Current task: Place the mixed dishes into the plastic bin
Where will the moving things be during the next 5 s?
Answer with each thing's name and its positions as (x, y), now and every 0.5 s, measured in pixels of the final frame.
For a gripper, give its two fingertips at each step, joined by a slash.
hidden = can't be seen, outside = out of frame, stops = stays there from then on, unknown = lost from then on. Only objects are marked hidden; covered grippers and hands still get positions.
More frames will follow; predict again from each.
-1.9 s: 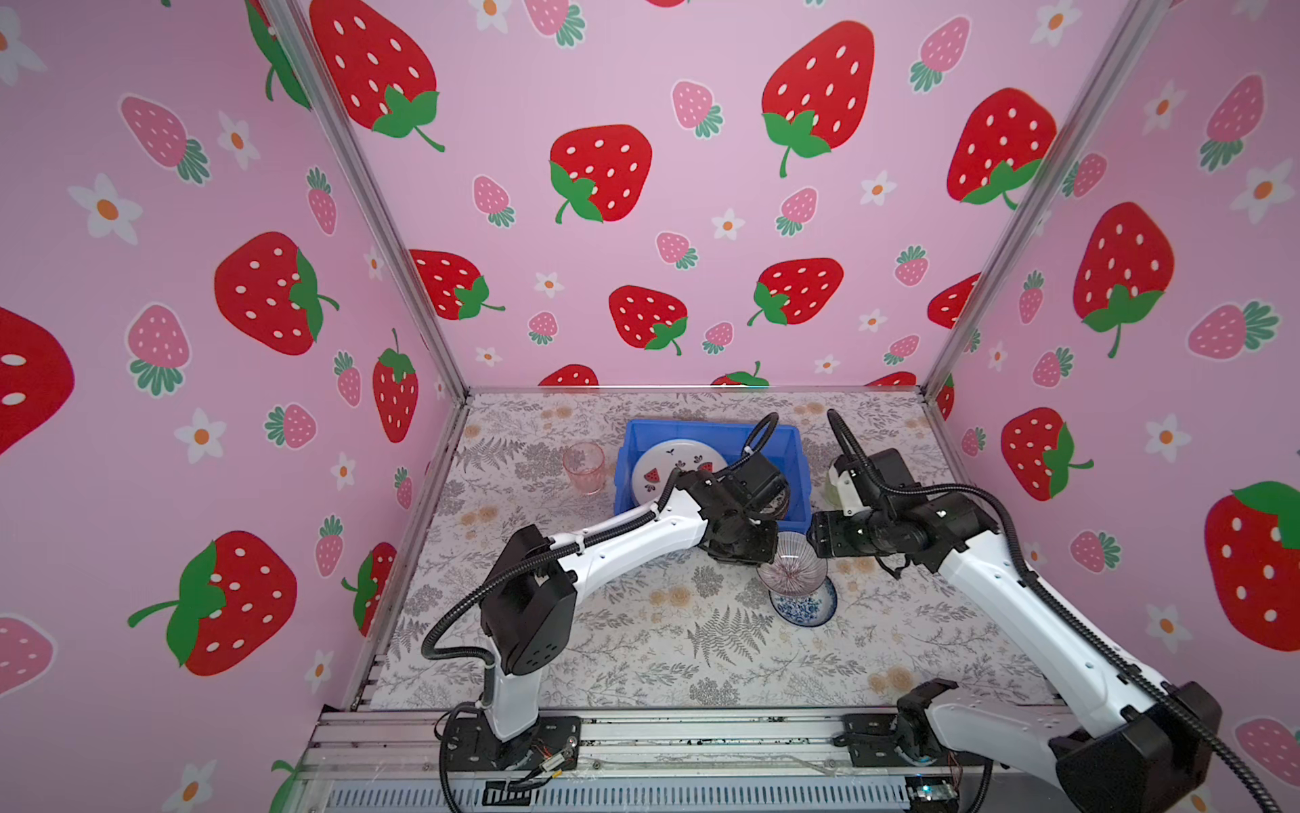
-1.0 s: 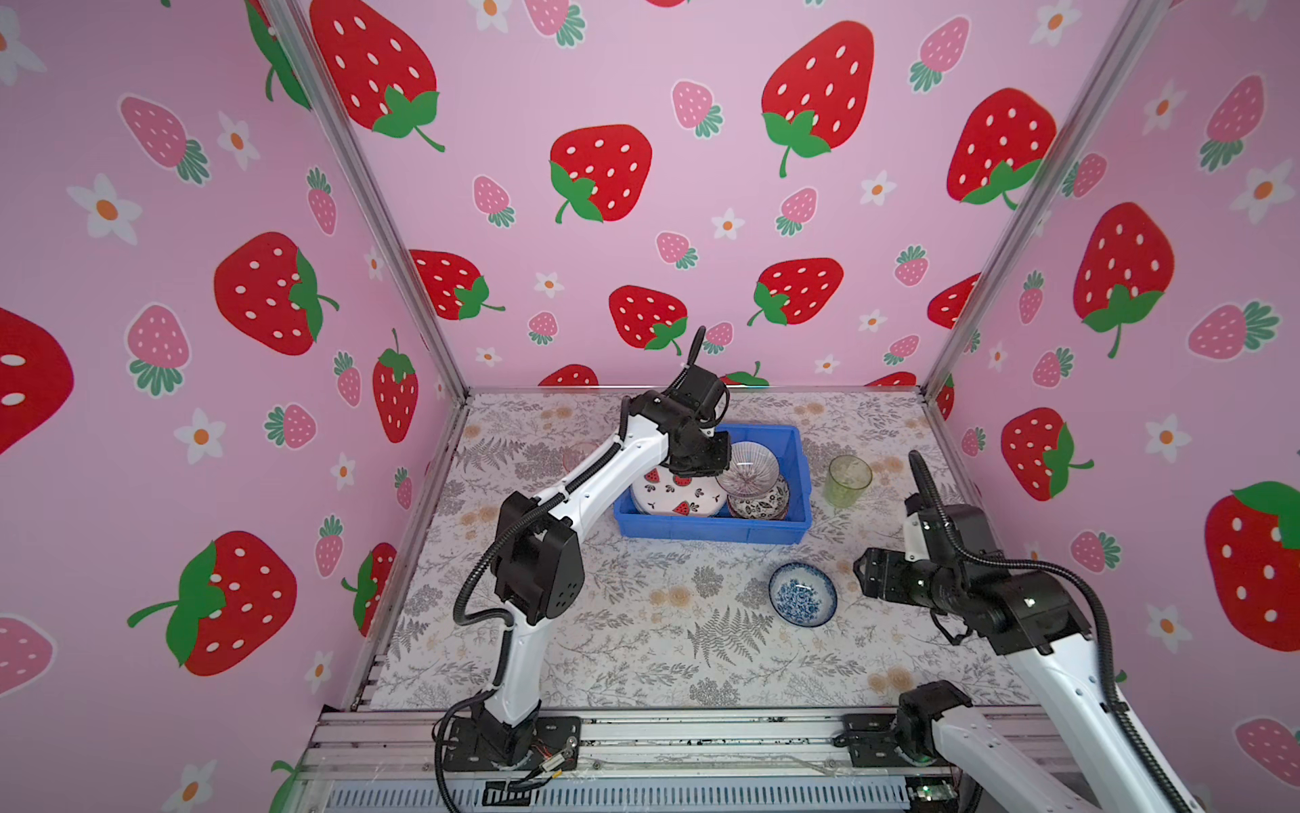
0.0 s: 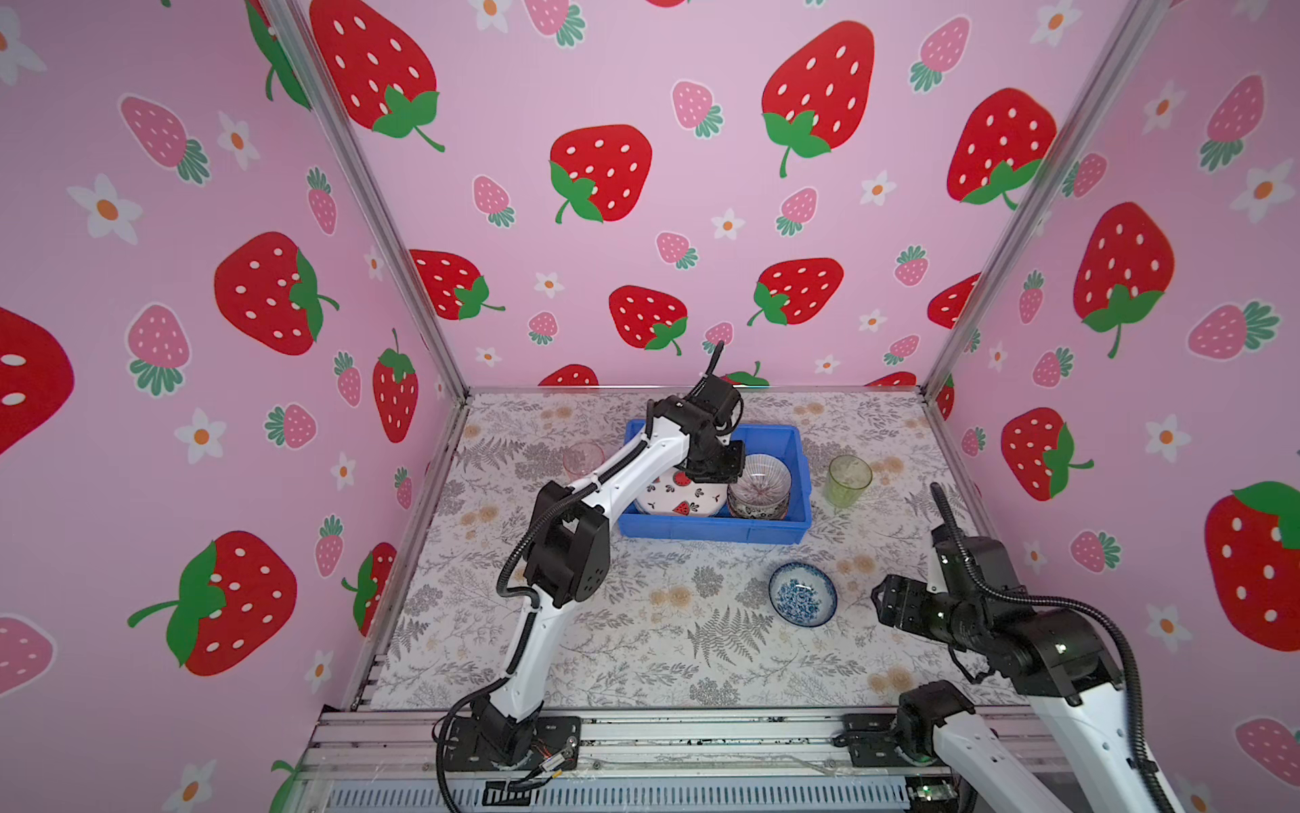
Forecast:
left gripper: (741, 476)/(733, 480) (742, 480)/(734, 484) (743, 482)/(735, 486) (749, 482)/(732, 486) (758, 483)/(727, 485) (758, 482)/(716, 482) (712, 492)/(671, 494) (657, 510)/(617, 514) (617, 530)/(577, 537) (613, 533)/(573, 541) (632, 526)/(593, 533)
right gripper: (882, 622)/(873, 593) (879, 624)/(871, 596) (877, 624)/(869, 596) (875, 621)/(868, 593) (871, 616)/(862, 589) (863, 613)/(855, 588) (841, 600)/(833, 579) (820, 595)/(814, 575) (817, 593)/(808, 577) (823, 591)/(817, 581) (835, 593)/(829, 585)

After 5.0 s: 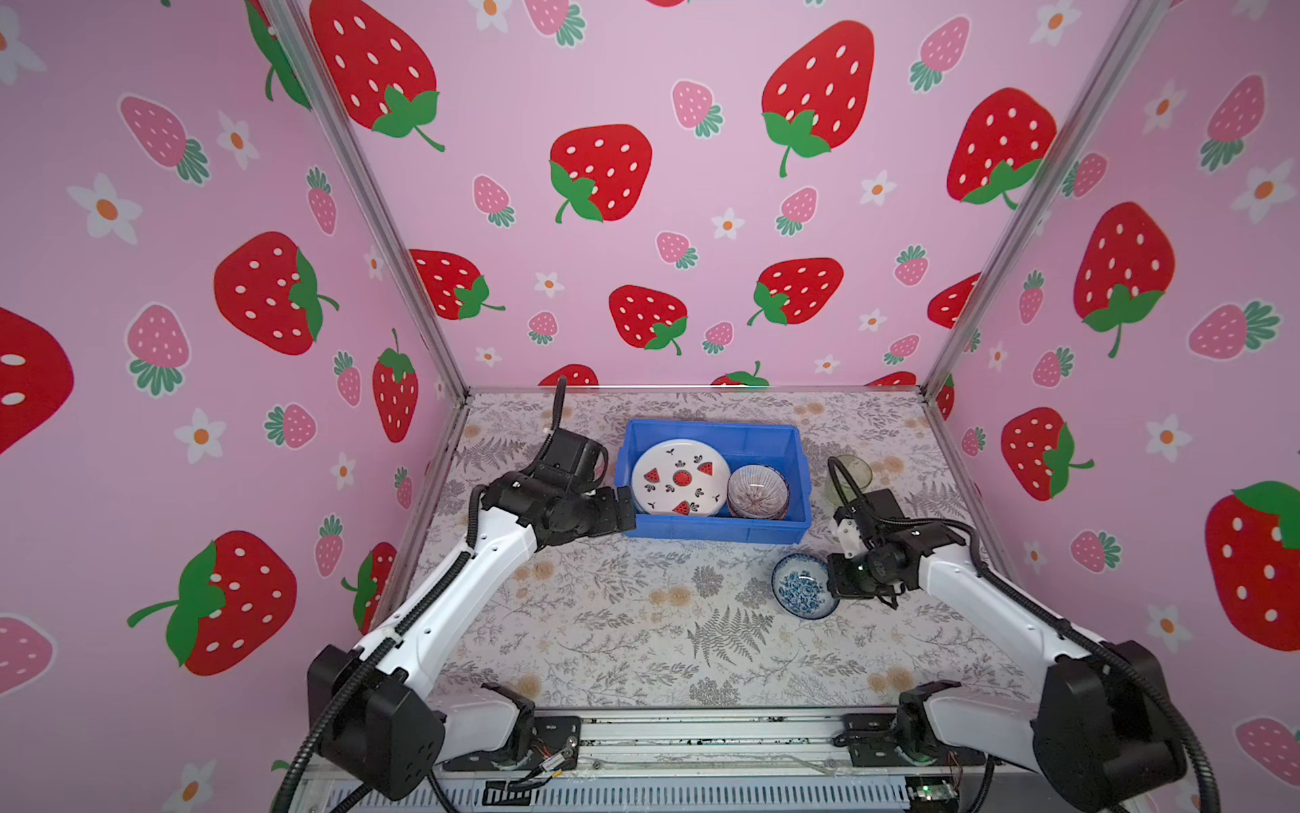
blue and white floral bowl: (804, 587) (815, 584) (821, 579) (823, 576) (823, 573) (825, 572) (827, 575) (822, 564) (805, 528) (772, 485) (758, 465)
left gripper: (632, 526)/(593, 533) (716, 524)/(678, 524) (794, 535)/(764, 528) (806, 545)/(783, 542) (808, 551)/(791, 549) (806, 554)/(795, 553) (806, 561)/(796, 561) (800, 550)/(792, 550) (783, 517)/(774, 519) (750, 477)/(742, 479) (738, 461)/(730, 463)
right gripper: (835, 593)/(829, 585) (845, 595)/(839, 586) (853, 591)/(847, 583) (855, 589)/(849, 581) (856, 587)/(849, 579) (858, 586)/(852, 578) (859, 587)/(853, 578) (858, 583)/(851, 566) (853, 569)/(845, 548) stops

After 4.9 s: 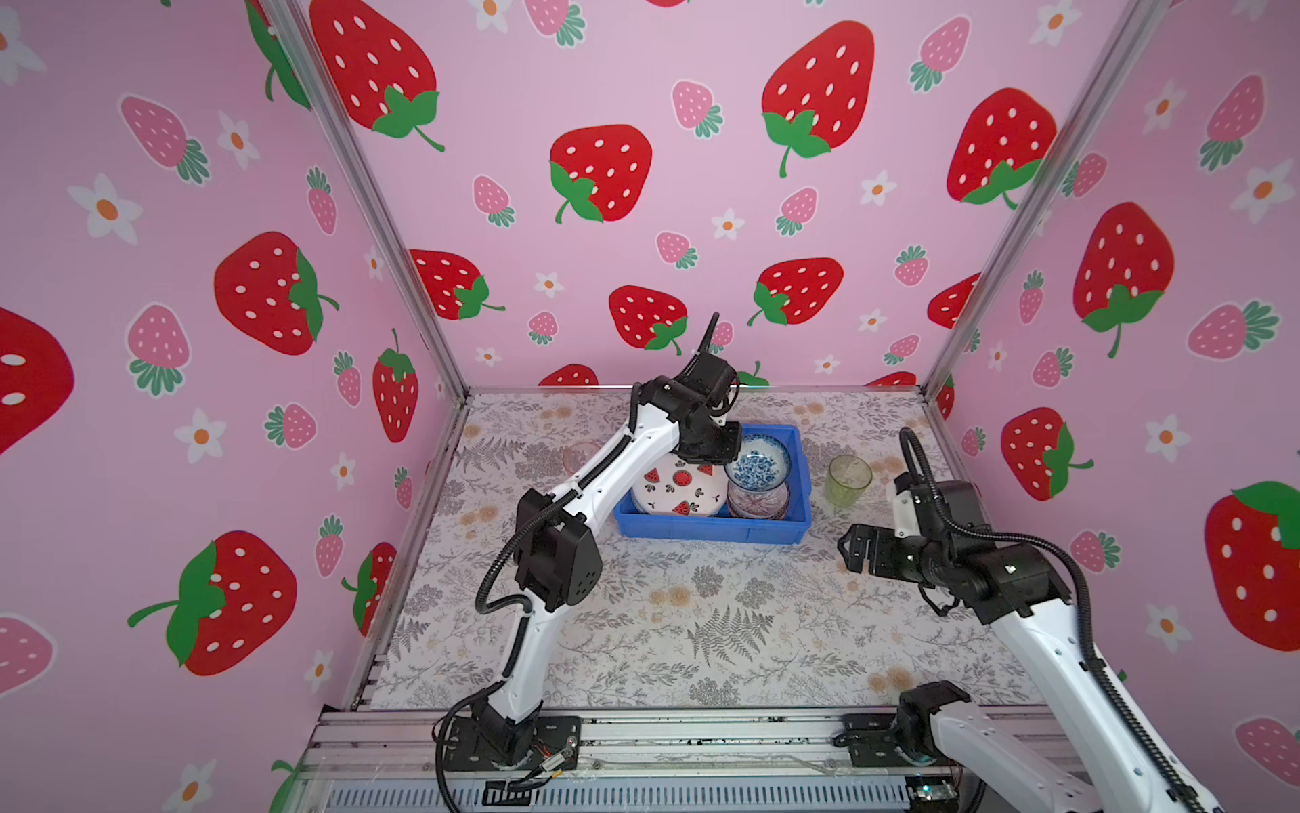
translucent green cup: (845, 482) (845, 482) (845, 482) (845, 482) (845, 482) (845, 482) (845, 482) (844, 481) (841, 476) (845, 466) (835, 445)
left gripper: (737, 459)/(729, 461) (739, 470)/(731, 472) (743, 472)/(730, 474) (748, 470)/(722, 472) (750, 461)/(709, 461) (682, 498)/(646, 498) (620, 537)/(583, 541) (592, 556)/(558, 567) (579, 564)/(542, 576) (582, 559)/(545, 571) (584, 553)/(548, 563)
right gripper: (847, 569)/(839, 543) (851, 575)/(841, 549) (851, 577)/(841, 551) (850, 576)/(840, 549) (843, 567)/(835, 543) (833, 524)/(829, 504) (853, 476)/(855, 455) (851, 473)/(853, 458) (853, 472)/(855, 461) (857, 467)/(859, 457) (848, 447)/(850, 436)

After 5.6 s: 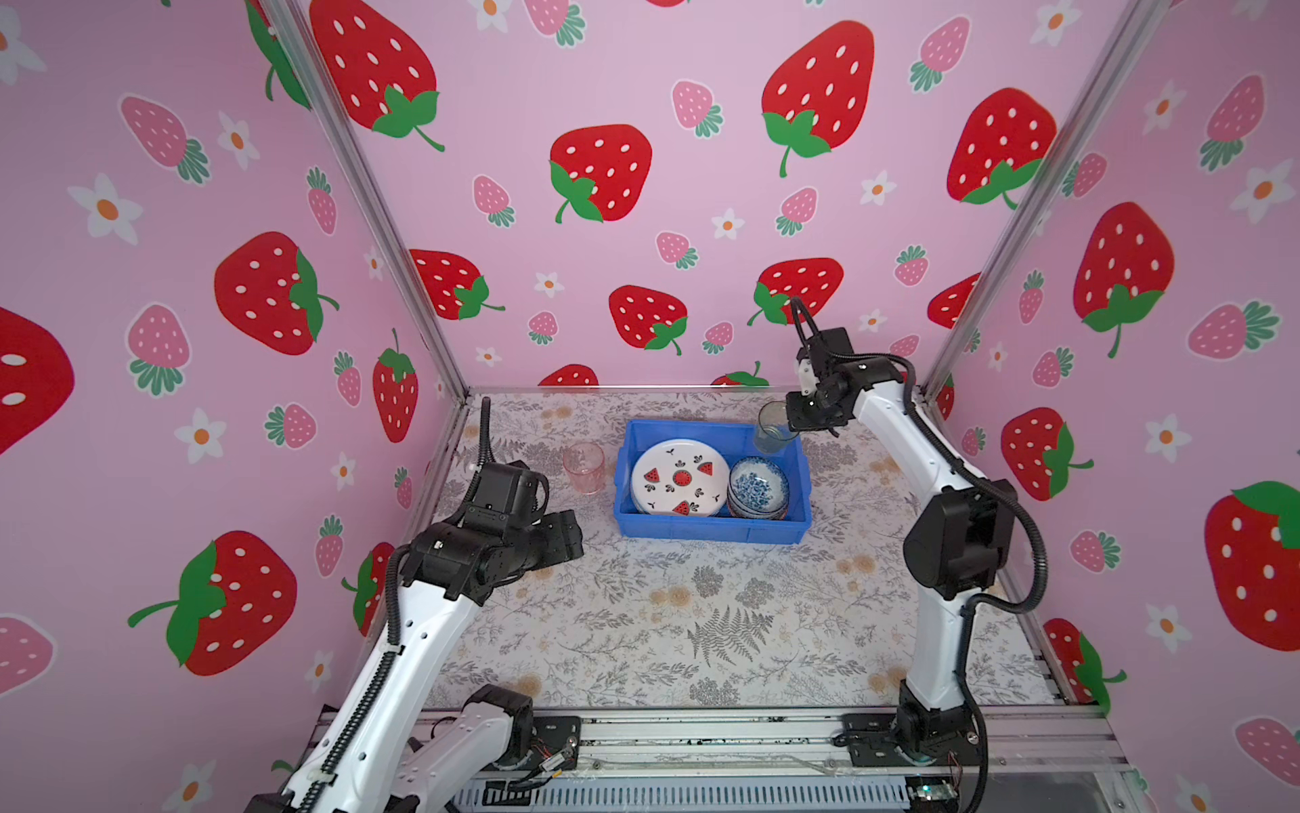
left gripper: (581, 553)/(546, 563) (572, 564)/(538, 576) (569, 569)/(534, 579) (569, 568)/(534, 579) (570, 566)/(535, 577) (578, 547)/(545, 558) (584, 508)/(554, 521) (587, 464)/(560, 478) (583, 458)/(562, 472) stops
right gripper: (788, 427)/(790, 417) (779, 435)/(781, 425) (773, 444)/(774, 433) (775, 446)/(773, 432) (777, 445)/(773, 428) (795, 461)/(790, 443) (824, 505)/(817, 483) (853, 557)/(845, 529) (864, 583)/(859, 552) (866, 591)/(862, 560) (863, 593)/(859, 563)

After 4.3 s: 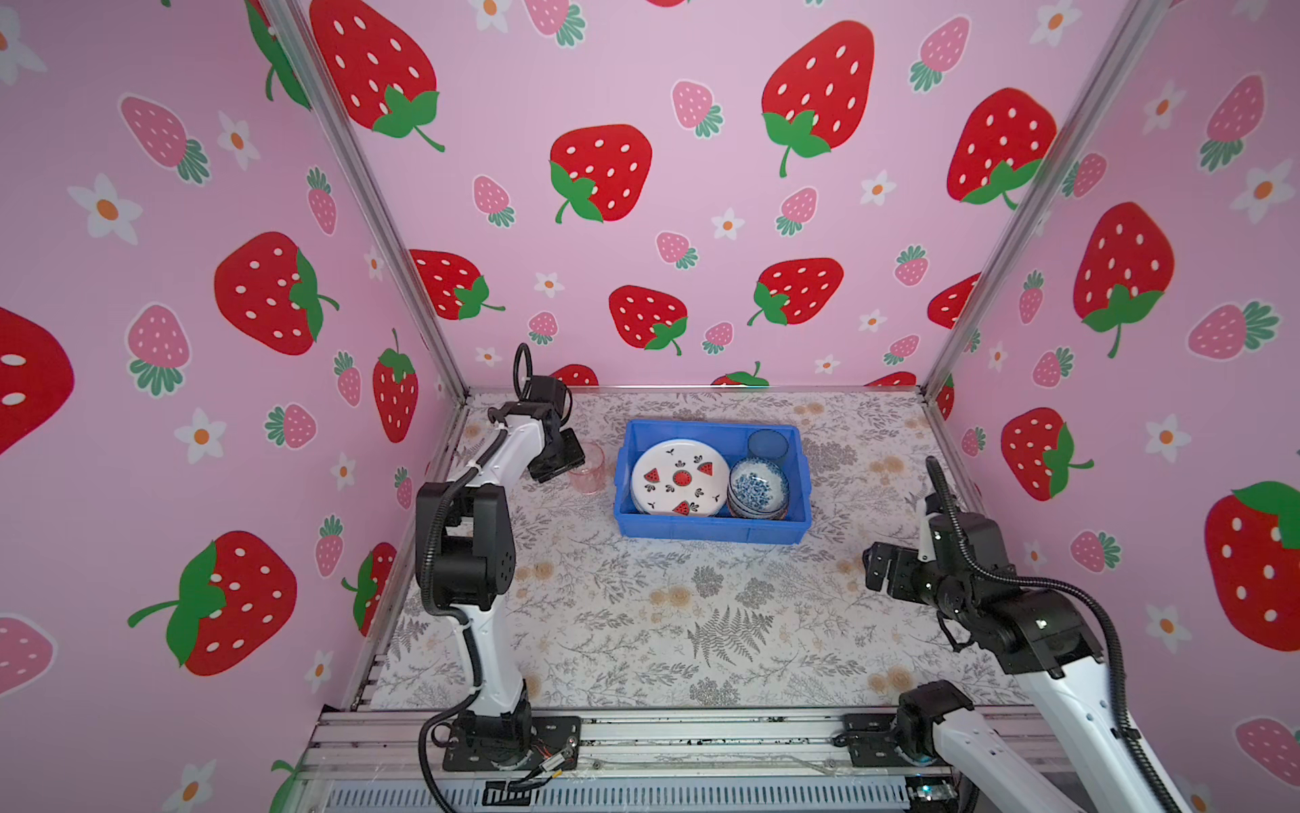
translucent pink cup: (585, 467) (585, 467) (587, 466) (597, 448) (653, 420) (721, 419) (751, 425) (760, 427) stops
left gripper: (583, 459)/(563, 472) (583, 458)/(567, 470) (583, 458)/(571, 470) (589, 444)/(580, 453) (643, 418)/(635, 425) (708, 416)/(700, 421) (736, 421)/(728, 426) stops

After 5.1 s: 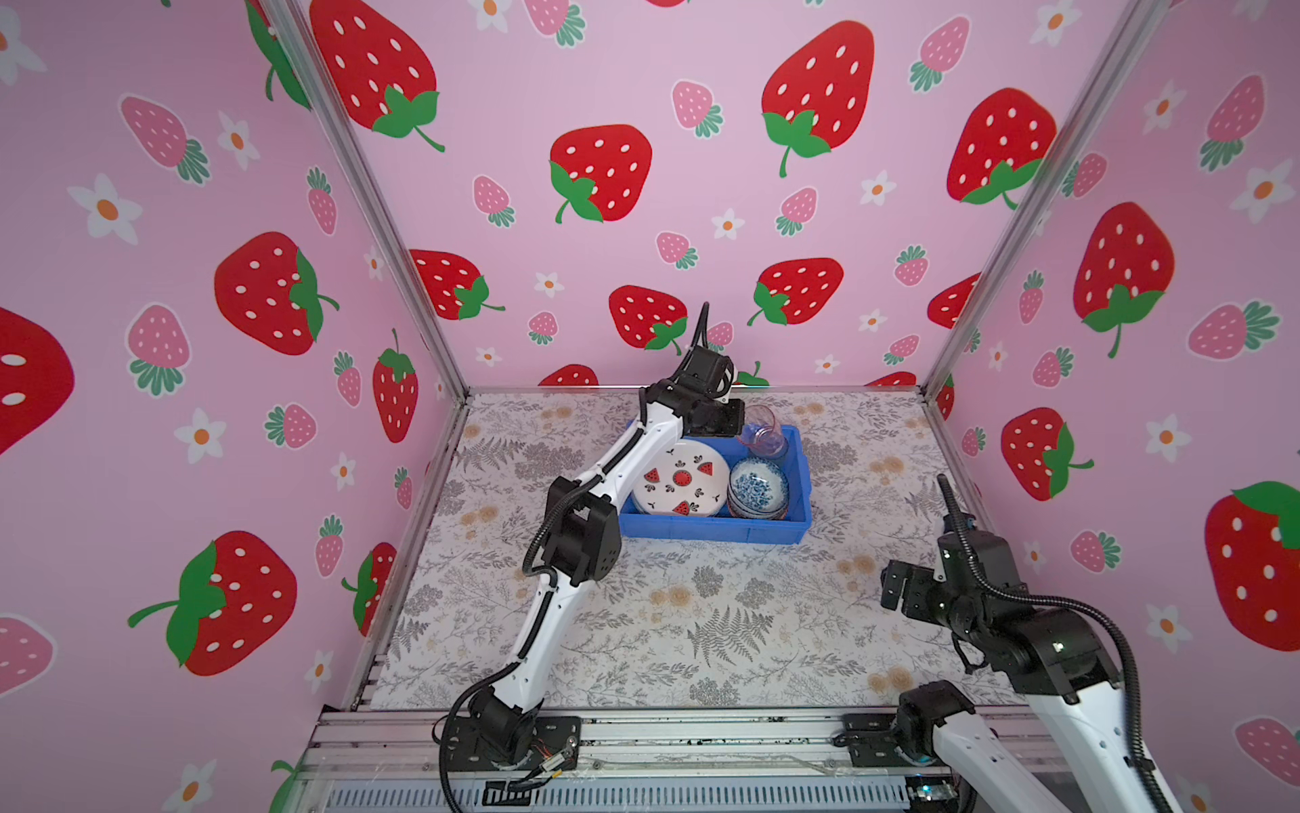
left gripper: (743, 427)/(735, 433) (745, 433)/(733, 437) (703, 445)/(684, 449) (661, 458)/(635, 462) (622, 475)/(590, 480) (596, 516)/(564, 522) (571, 554)/(541, 562) (577, 562)/(551, 570) (585, 546)/(560, 554) (578, 538)/(554, 546) (576, 534)/(551, 542)
right gripper: (884, 608)/(882, 577) (884, 608)/(882, 577) (860, 580)/(857, 552) (836, 553)/(832, 526) (817, 525)/(814, 501) (822, 497)/(822, 474) (827, 474)/(829, 452) (831, 509)/(832, 489) (839, 523)/(843, 501) (842, 534)/(844, 509) (849, 530)/(851, 504)

